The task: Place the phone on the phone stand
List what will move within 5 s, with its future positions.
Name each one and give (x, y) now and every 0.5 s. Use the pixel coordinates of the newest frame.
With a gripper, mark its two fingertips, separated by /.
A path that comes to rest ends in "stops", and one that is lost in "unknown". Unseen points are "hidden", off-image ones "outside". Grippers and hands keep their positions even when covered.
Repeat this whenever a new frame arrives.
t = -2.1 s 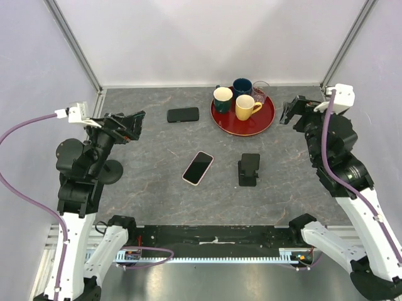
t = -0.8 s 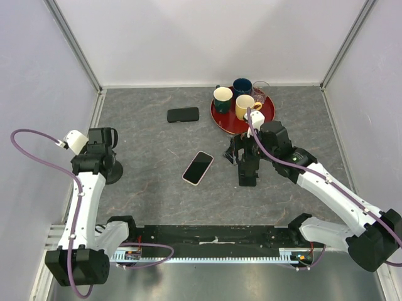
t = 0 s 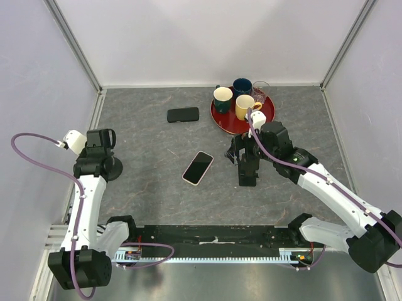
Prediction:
black round-base phone stand: (107, 161) (128, 155) (155, 154) (161, 153) stops
robot's left gripper: (99, 159)/(99, 159) (124, 154)/(124, 154) (146, 149)/(146, 149) (150, 146)/(150, 146) (146, 145)/(146, 145) (130, 140)/(149, 140) (130, 140)/(148, 141) (133, 141)/(151, 142) stops
robot's right gripper: (226, 154)/(243, 146) (225, 154)/(243, 147) (225, 155)/(243, 147) (225, 156)/(242, 149) (221, 161)/(238, 153) (206, 158)/(227, 155) (196, 155)/(215, 162) (193, 155)/(210, 165) (193, 159)/(209, 169) stops

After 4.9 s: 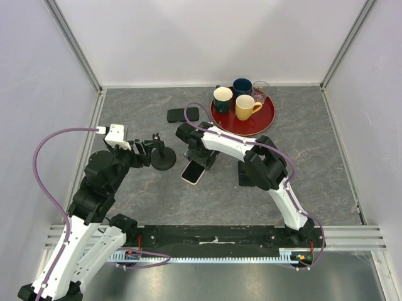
phone with pink case: (197, 167) (197, 167) (199, 167) (201, 161) (204, 157) (202, 149) (195, 148) (188, 151) (188, 155) stops
robot's left gripper: (134, 141)/(152, 143) (135, 141)/(152, 143) (135, 141)/(153, 143) (139, 141)/(156, 144) (156, 144)/(173, 151) (175, 150)/(187, 160) (180, 153)/(190, 162) (184, 157)/(184, 157) (184, 161)/(184, 161) (180, 162)/(180, 162) (180, 162)/(180, 162)
robot's right gripper: (193, 161)/(207, 169) (193, 161)/(207, 168) (195, 159)/(210, 165) (198, 152)/(215, 157) (203, 154)/(221, 156) (196, 142)/(213, 146) (188, 143)/(204, 146) (182, 145)/(199, 147) (202, 145)/(218, 133) (187, 149)/(190, 130) (193, 162)/(193, 145)

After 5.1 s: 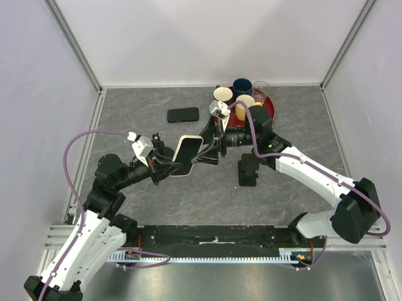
phone with pink case: (186, 156) (190, 162) (191, 165) (191, 165) (192, 157) (196, 150) stops
robot's left gripper: (181, 162)/(181, 162) (184, 168)/(184, 168) (186, 171)/(186, 172) (186, 171)/(186, 171) (151, 143)/(160, 144) (141, 148)/(147, 148) (143, 144)/(150, 145) (147, 143)/(147, 143) (157, 147)/(157, 147) (154, 148)/(162, 151) (149, 148)/(158, 149)
robot's right gripper: (192, 160)/(192, 144) (193, 161)/(190, 146) (192, 163)/(189, 152) (190, 160)/(189, 158) (191, 149)/(192, 147) stops

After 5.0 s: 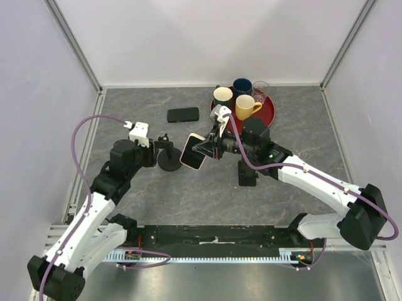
phone with pink case: (195, 151) (195, 151) (195, 152) (195, 152) (194, 156) (183, 167) (173, 169) (171, 169) (171, 166) (170, 164) (166, 161)
black round-base phone stand: (168, 153) (168, 153) (168, 153) (169, 154) (174, 160) (179, 166) (182, 167) (184, 169) (184, 171) (182, 170) (174, 164)
robot's left gripper: (148, 147)/(157, 149) (146, 145)/(158, 148) (149, 144)/(158, 146) (155, 145)/(155, 145) (162, 150)/(162, 150) (167, 153)/(168, 153) (169, 155)/(170, 155) (170, 156)/(170, 156) (171, 157)/(172, 157) (172, 156)/(172, 157) (159, 153)/(159, 153)
robot's right gripper: (193, 147)/(194, 145) (193, 147)/(194, 145) (193, 147)/(194, 145) (193, 147)/(194, 146) (191, 154)/(192, 152) (183, 158)/(183, 155) (168, 167)/(167, 165) (168, 167)/(167, 165) (168, 167)/(167, 165) (170, 162)/(169, 159) (165, 157)/(165, 155)

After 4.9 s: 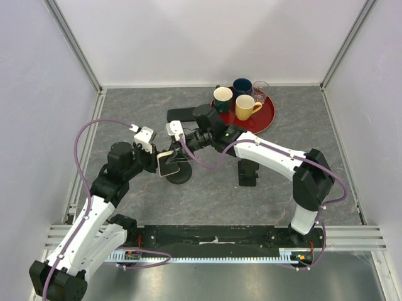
phone with pink case: (168, 163) (161, 154) (161, 156) (160, 157) (173, 136) (173, 136) (173, 136) (173, 137) (181, 144) (191, 153) (194, 155)
black round-base phone stand: (177, 166) (165, 158) (166, 159) (164, 160) (180, 146) (180, 145) (180, 145) (180, 144) (187, 152) (194, 161) (195, 163)
robot's left gripper: (163, 153)/(163, 153) (148, 149)/(149, 149) (148, 150)/(148, 150) (145, 152)/(147, 152) (133, 146)/(141, 146) (135, 145)/(143, 146) (146, 145)/(153, 146) (151, 145)/(158, 147) (159, 143)/(167, 146) (176, 148)/(181, 153) (183, 161)/(188, 167)
robot's right gripper: (166, 160)/(166, 157) (161, 147)/(162, 145) (160, 147)/(161, 145) (157, 149)/(159, 147) (170, 132)/(172, 130) (173, 132)/(179, 127) (173, 137)/(182, 128) (173, 139)/(177, 134) (180, 140)/(181, 137) (194, 156)/(194, 152) (196, 157)/(196, 154)

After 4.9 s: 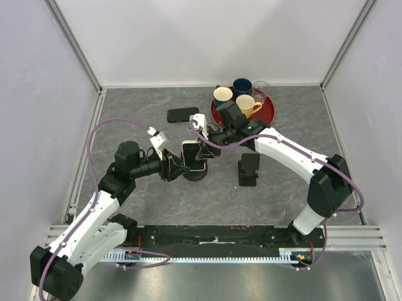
robot's left gripper: (184, 161)/(189, 168) (184, 161)/(189, 166) (172, 145)/(185, 156) (182, 152)/(191, 162) (186, 156)/(186, 157) (182, 156)/(185, 159) (165, 146)/(179, 154) (175, 154)/(193, 156) (183, 150)/(206, 150) (181, 149)/(205, 148) (179, 149)/(203, 151)
robot's right gripper: (196, 157)/(196, 154) (197, 156)/(197, 153) (197, 157)/(197, 154) (197, 157)/(197, 154) (197, 156)/(197, 153) (195, 158)/(196, 153) (195, 165)/(197, 145) (215, 137)/(227, 118) (219, 129)/(234, 113) (221, 128)/(237, 112) (221, 127)/(237, 112)

